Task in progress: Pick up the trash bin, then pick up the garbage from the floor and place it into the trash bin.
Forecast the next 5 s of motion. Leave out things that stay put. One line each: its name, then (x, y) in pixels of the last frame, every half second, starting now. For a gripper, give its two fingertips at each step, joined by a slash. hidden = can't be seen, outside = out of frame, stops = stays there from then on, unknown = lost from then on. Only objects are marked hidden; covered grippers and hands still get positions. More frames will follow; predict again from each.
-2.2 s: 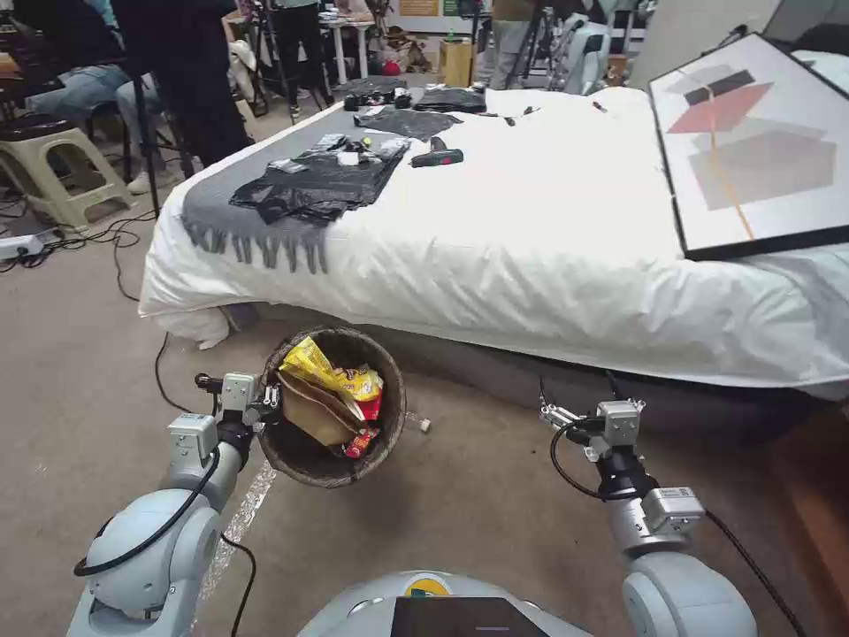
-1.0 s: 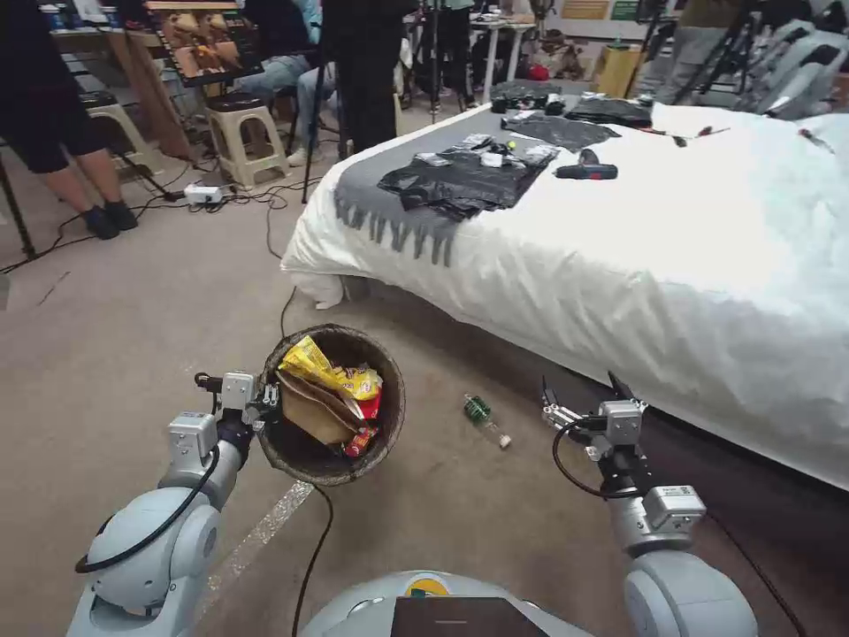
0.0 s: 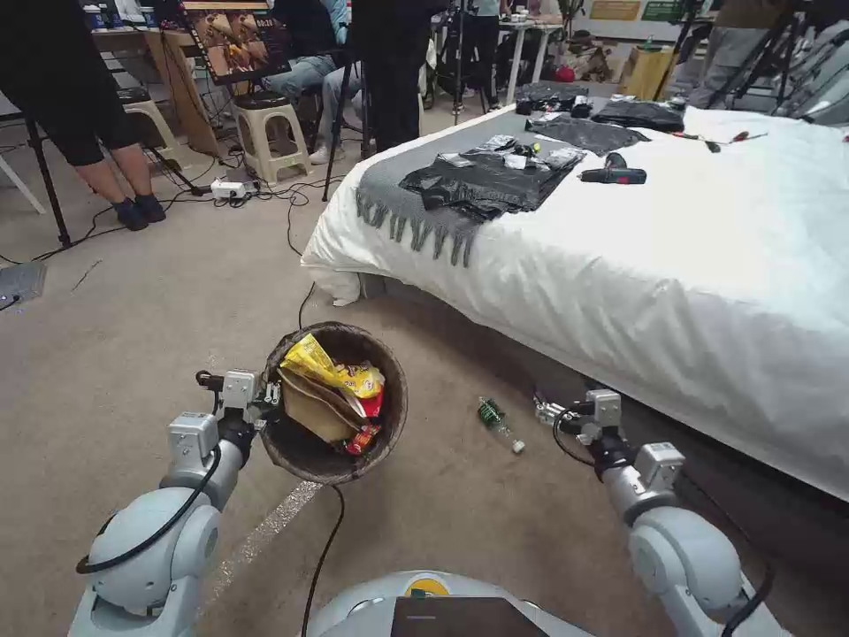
clear plastic bottle with green label: (500, 423) (500, 423) (500, 423) (500, 423) (500, 423) (498, 425) (496, 424) (500, 414) (504, 404) (487, 380) (457, 347)
robot's right gripper: (581, 381)/(532, 385) (560, 389)/(518, 396) (539, 404)/(501, 409) (526, 413)/(489, 418) (512, 409)/(477, 414) (503, 417)/(469, 422) (506, 420)/(473, 425) (496, 421)/(475, 424) (496, 410)/(485, 412) (503, 371)/(490, 375) (463, 340)/(450, 347)

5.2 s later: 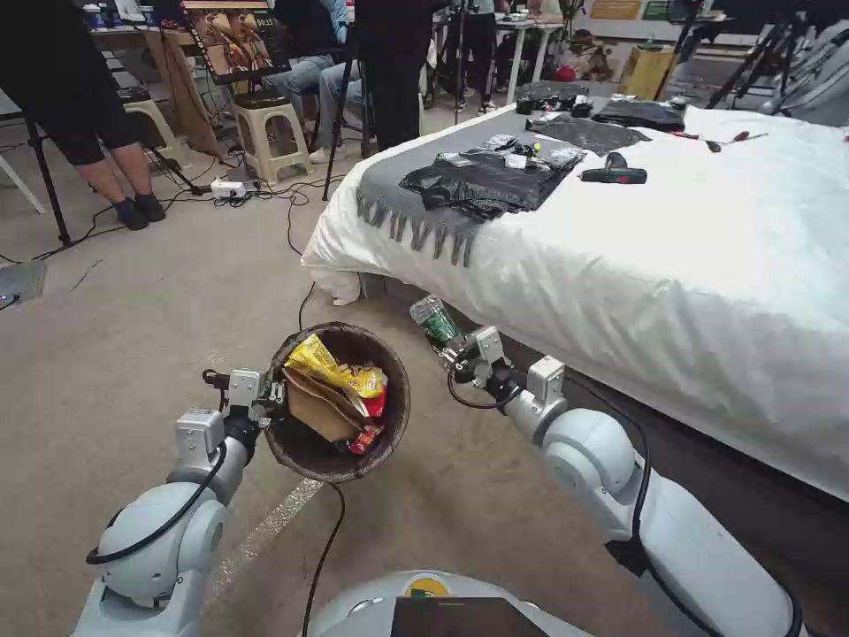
clear plastic bottle with green label: (444, 334) (419, 320) (384, 336) (360, 351) (352, 361) (347, 366) (356, 370) (363, 384) stops
robot's right gripper: (443, 329)/(429, 337) (419, 315)/(405, 325) (370, 327)/(355, 341) (359, 349)/(345, 363) (352, 355)/(338, 368) (345, 363)/(332, 376) (354, 356)/(327, 381) (357, 346)/(314, 386) (380, 312)/(334, 349) (459, 300)/(411, 326) (546, 314)/(491, 327)

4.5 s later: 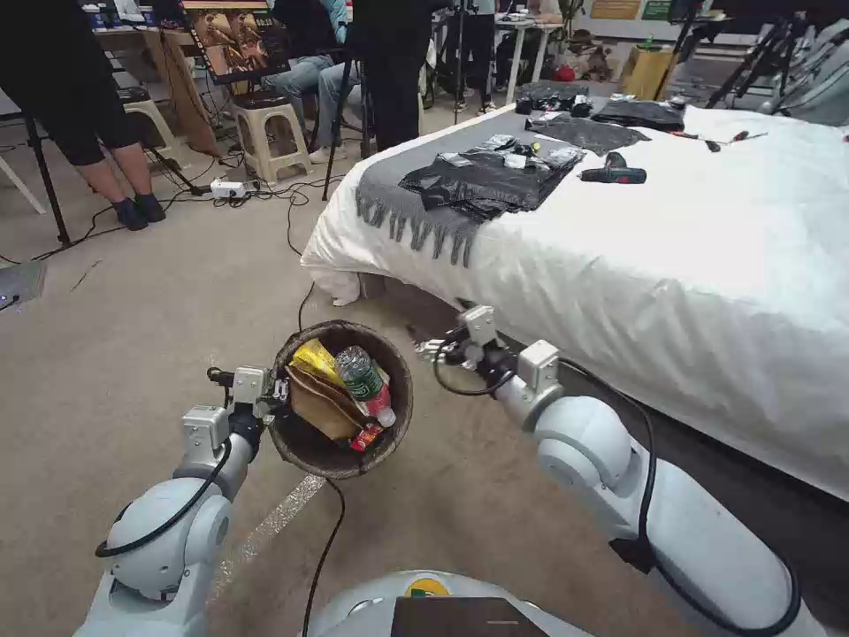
robot's right gripper: (459, 300)/(411, 326) (546, 314)/(491, 327) (601, 354)/(539, 356) (651, 373)/(582, 370) (671, 380)/(599, 374) (668, 378)/(597, 372) (669, 377)/(597, 371) (669, 377)/(597, 371) (663, 376)/(592, 370) stops

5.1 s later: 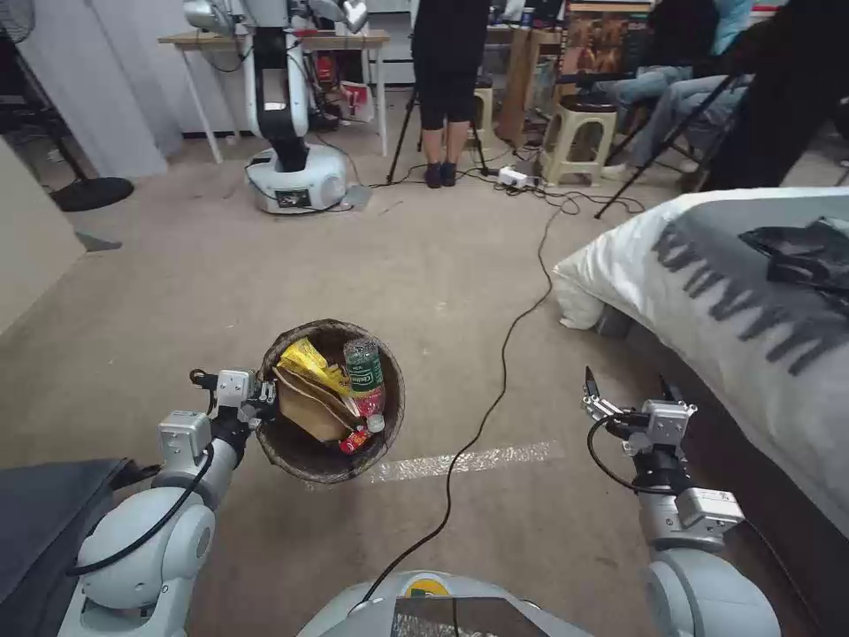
round trash bin with dark liner: (330, 401) (331, 400) (331, 394) (328, 387) (328, 379) (334, 380) (354, 394) (363, 404) stops
clear plastic bottle with green label: (365, 382) (366, 381) (366, 377) (364, 372) (360, 366) (364, 366) (381, 376) (386, 379) (385, 380) (378, 376) (377, 377)
robot's left gripper: (277, 361)/(279, 362) (278, 361)/(280, 361) (278, 357)/(280, 357) (282, 349)/(284, 349) (279, 335)/(281, 335) (295, 350)/(296, 350) (317, 367)/(318, 367) (323, 382)/(325, 382) (324, 391)/(325, 391) (321, 396)/(322, 395) (307, 392)/(327, 385)
robot's right gripper: (659, 375)/(589, 370) (663, 375)/(593, 369) (664, 373)/(594, 368) (652, 371)/(585, 365) (618, 361)/(557, 357) (617, 364)/(556, 359) (618, 365)/(558, 359) (618, 366)/(558, 360) (618, 366)/(558, 360) (611, 362)/(552, 357) (607, 362)/(548, 358)

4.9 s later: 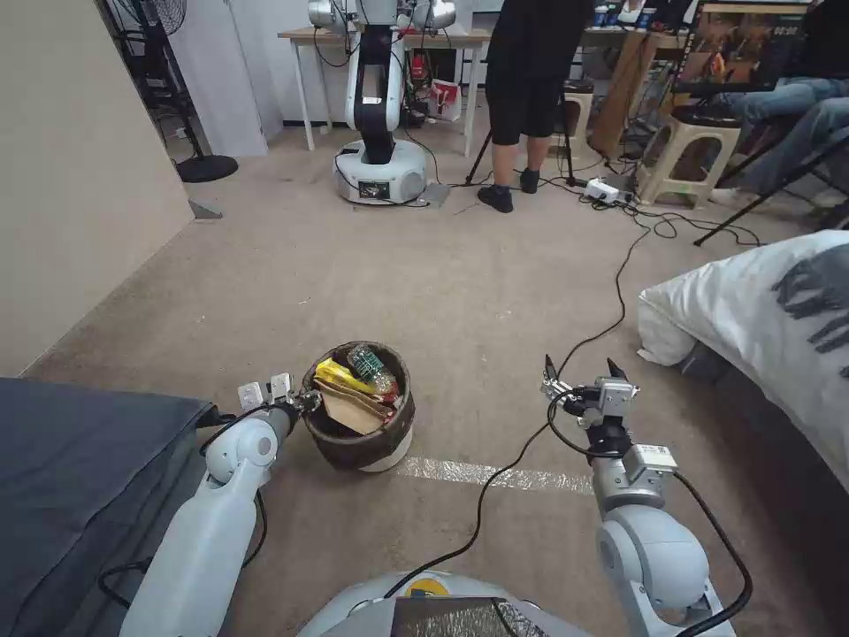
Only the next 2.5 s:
clear plastic bottle with green label: (375, 374) (385, 390) (384, 395) stops
robot's left gripper: (309, 393)/(325, 388) (296, 384)/(334, 373) (292, 374)/(332, 362) (277, 362)/(321, 354) (240, 328)/(296, 331) (189, 355)/(258, 357)
robot's right gripper: (607, 362)/(548, 358) (604, 362)/(545, 358) (600, 362)/(542, 358) (601, 360)/(543, 357) (605, 367)/(547, 362) (623, 386)/(561, 379)

